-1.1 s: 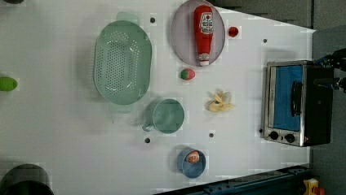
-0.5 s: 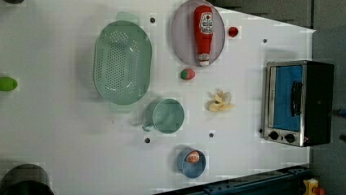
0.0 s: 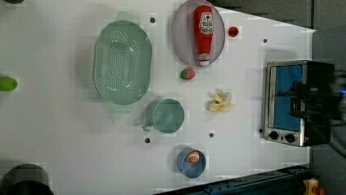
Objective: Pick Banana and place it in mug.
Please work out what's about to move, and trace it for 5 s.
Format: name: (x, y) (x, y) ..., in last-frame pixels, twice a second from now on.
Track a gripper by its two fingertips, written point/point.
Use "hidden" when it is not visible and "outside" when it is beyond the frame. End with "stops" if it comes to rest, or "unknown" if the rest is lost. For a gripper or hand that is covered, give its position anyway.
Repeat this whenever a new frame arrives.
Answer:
peeled toy banana: (221, 102) (221, 102) (220, 102) (220, 102) (224, 100) (239, 102) (251, 107) (263, 111) (215, 118) (178, 120) (169, 118)
black robot gripper: (276, 94)/(289, 113) (225, 103)/(241, 116) (212, 100)/(229, 111) (207, 103)/(221, 111) (214, 103)/(221, 106) (228, 105)/(235, 109) (238, 109)/(245, 113) (249, 113)/(255, 118) (202, 120)/(209, 124) (170, 120)/(177, 128) (169, 110)/(183, 129)

